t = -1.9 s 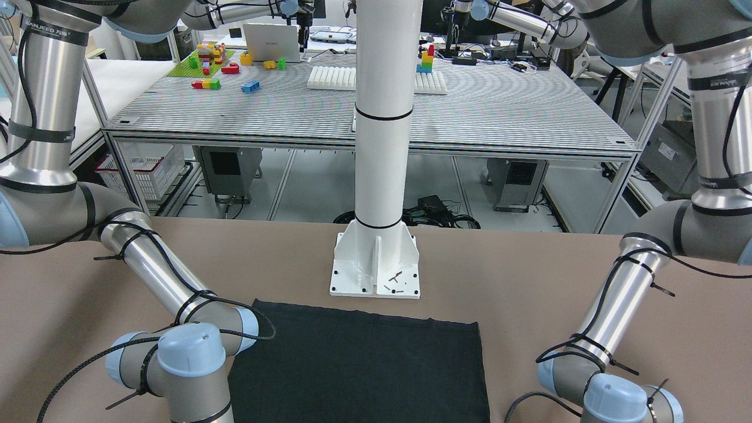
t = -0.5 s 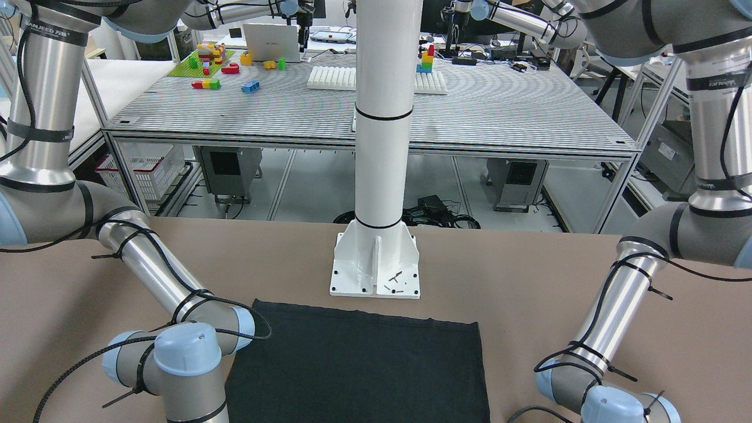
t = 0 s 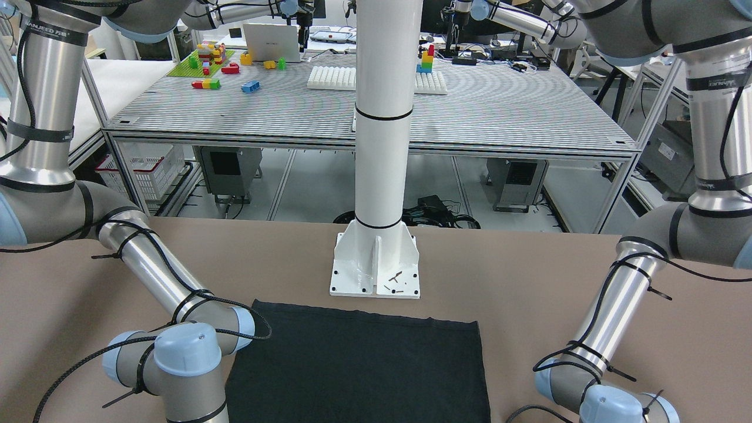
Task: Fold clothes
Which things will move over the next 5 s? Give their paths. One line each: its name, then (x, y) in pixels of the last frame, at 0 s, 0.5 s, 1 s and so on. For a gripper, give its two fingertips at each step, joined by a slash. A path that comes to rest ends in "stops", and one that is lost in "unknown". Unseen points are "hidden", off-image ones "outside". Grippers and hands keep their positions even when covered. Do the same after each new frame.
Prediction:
left gripper: outside outside outside outside outside outside (194, 422)/(243, 415) (203, 398)/(249, 391) (218, 356)/(258, 348) (234, 315)/(267, 305) (237, 313)/(268, 303)

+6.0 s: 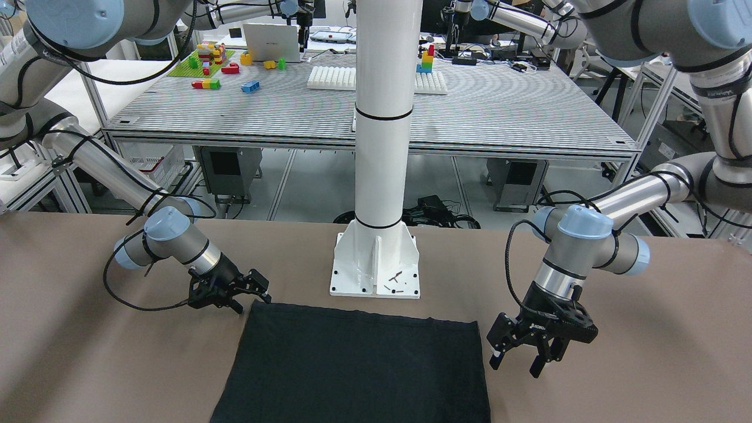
left gripper: (241, 313)/(269, 302) (250, 308)/(266, 302) (259, 304)/(263, 302) (260, 303)/(264, 301) (260, 303)/(264, 301) (261, 303)/(264, 301) (261, 303)/(264, 301) (261, 303)/(264, 301) (261, 303)/(265, 300) (263, 298)/(267, 296) (266, 294)/(269, 291)
right gripper: (493, 368)/(535, 376) (493, 368)/(533, 376) (492, 367)/(532, 376) (488, 358)/(527, 369) (475, 341)/(511, 350) (462, 323)/(496, 331) (459, 322)/(492, 330) (456, 321)/(488, 328) (454, 320)/(482, 326) (454, 316)/(470, 320) (454, 313)/(458, 314)

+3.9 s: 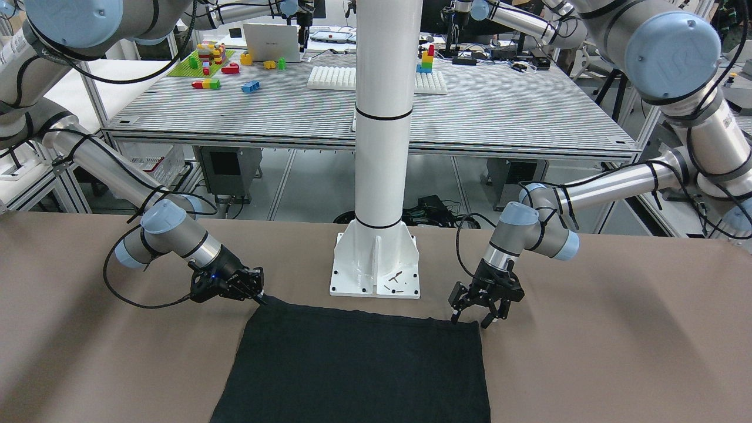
black T-shirt: (355, 371) (354, 370) (353, 369) (348, 352) (346, 351) (346, 359) (346, 367) (340, 382) (333, 397) (332, 408) (338, 413)
left gripper: (261, 303)/(264, 301) (263, 299)/(267, 296) (265, 294)/(269, 292) (256, 257)/(259, 253) (243, 256)/(245, 252) (228, 277)/(231, 273) (213, 298)/(217, 293) (195, 339)/(200, 334) (176, 385)/(183, 380) (166, 411)/(173, 407) outside
right gripper: (454, 321)/(484, 327) (454, 317)/(472, 321) (454, 313)/(460, 315) (445, 275)/(449, 277) (441, 270)/(445, 273) (439, 284)/(444, 287) (437, 298)/(443, 302) (447, 342)/(454, 344) (460, 393)/(468, 393) (468, 422)/(476, 422) outside

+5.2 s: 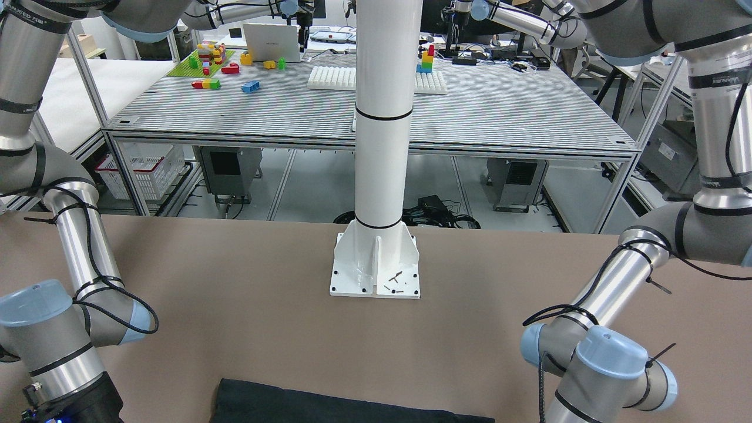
black T-shirt: (341, 415) (341, 415) (341, 415) (341, 415) (341, 415) (341, 415) (340, 410) (340, 394) (339, 377) (340, 368) (342, 369)
left gripper: outside outside outside outside (202, 395)/(233, 395) (214, 396)/(236, 393) (232, 385)/(246, 380) (269, 340)/(279, 336) (305, 296)/(311, 292) (330, 271)/(337, 265) (335, 271)/(348, 262)

